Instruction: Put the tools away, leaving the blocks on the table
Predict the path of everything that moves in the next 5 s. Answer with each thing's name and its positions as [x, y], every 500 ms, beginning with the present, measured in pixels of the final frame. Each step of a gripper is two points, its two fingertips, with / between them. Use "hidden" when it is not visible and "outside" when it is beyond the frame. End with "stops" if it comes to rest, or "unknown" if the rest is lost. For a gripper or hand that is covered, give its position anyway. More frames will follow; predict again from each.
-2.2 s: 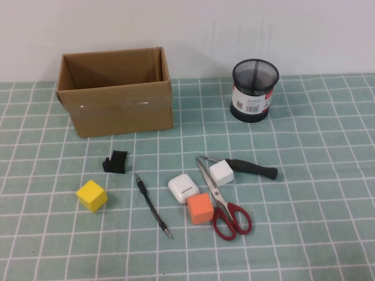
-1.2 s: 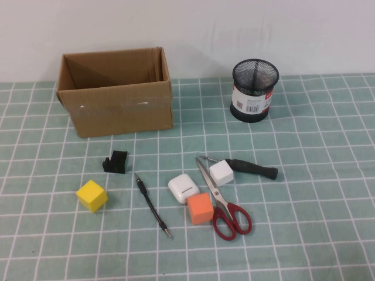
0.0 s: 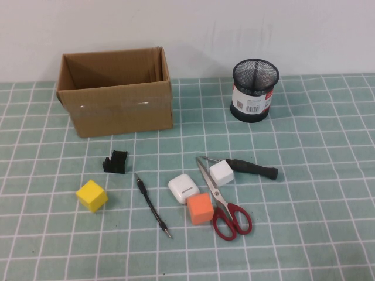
thin black precision screwdriver: [152, 205] [152, 205] [152, 205] [152, 205] [152, 205] [152, 205] [152, 205] [151, 205] [145, 205] [174, 160] [245, 66]
robot's left gripper: outside outside outside [10, 236]/[10, 236] [104, 228]/[104, 228] [161, 205]/[161, 205] [142, 191]/[163, 193] [134, 189]/[154, 189] [143, 188]/[146, 188] [172, 147]/[175, 148] [255, 36]/[259, 38]

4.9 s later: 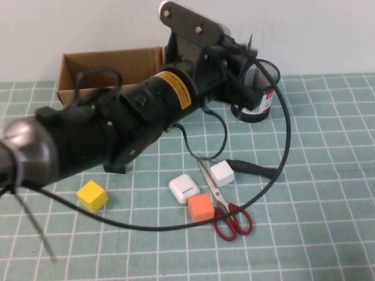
thin black precision screwdriver: [242, 72] [258, 44] [256, 68] [259, 74] stops
robot's left gripper: [247, 53]/[250, 55] [263, 12]/[266, 13] [259, 41]/[262, 43] [242, 47]/[258, 52] [189, 28]/[190, 28] [111, 105]/[111, 105] [82, 166]/[83, 166] [59, 154]/[60, 154] outside outside outside

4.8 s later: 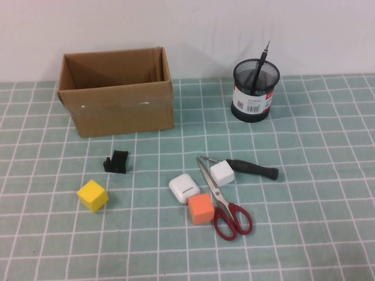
screwdriver with thick black handle: [245, 167] [245, 167] [245, 167] [245, 167] [245, 167] [245, 167] [245, 167] [245, 167] [245, 167] [245, 167] [248, 160]
robot's right gripper: outside outside outside outside outside [373, 147]/[373, 147] [264, 157]/[265, 157] [248, 175]/[250, 155] [245, 171]/[246, 151] [242, 176]/[243, 161] [249, 177]/[250, 169]

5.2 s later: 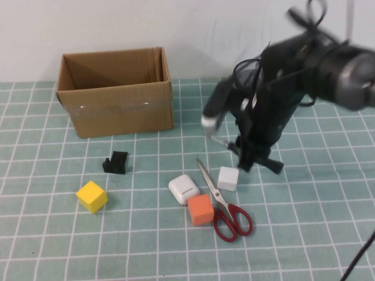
screwdriver with thick black handle: [250, 155] [269, 88] [272, 35] [259, 38] [258, 47] [255, 59] [256, 73] [261, 75] stops
robot's right gripper: [245, 159]/[248, 152] [268, 80]/[276, 75] [267, 28]/[277, 26] [252, 34]/[261, 32] [254, 40]/[262, 39] [250, 55]/[258, 54] [245, 49]/[263, 45] [224, 74]/[228, 72] [244, 164]/[248, 163] [226, 171]/[231, 169] [207, 186]/[222, 181]

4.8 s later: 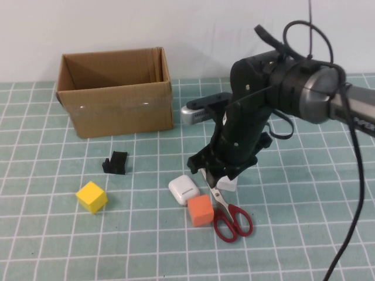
red-handled scissors: [224, 205] [224, 205] [224, 205] [224, 205] [224, 205] [224, 205] [229, 194] [234, 181] [193, 123] [141, 54] [131, 60]
white cube block: [227, 179] [227, 179] [227, 179] [231, 179] [243, 180] [245, 181] stops
robot's right gripper: [212, 182]/[226, 177] [208, 186]/[223, 181] [204, 174]/[219, 168] [200, 183]/[214, 177] [212, 180]/[226, 174] [202, 190]/[216, 184] [208, 188]/[215, 185] [217, 174]/[220, 172] [165, 54]/[167, 51] [111, 18]/[113, 15] [110, 43]/[112, 40]

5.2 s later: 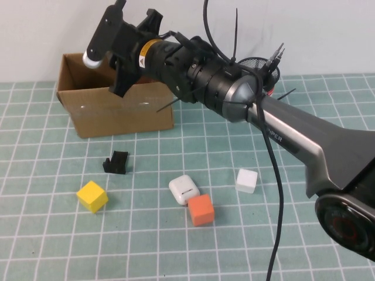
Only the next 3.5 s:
robot's right gripper: [112, 53]/[118, 42] [114, 34]/[121, 22] outside outside outside outside outside outside

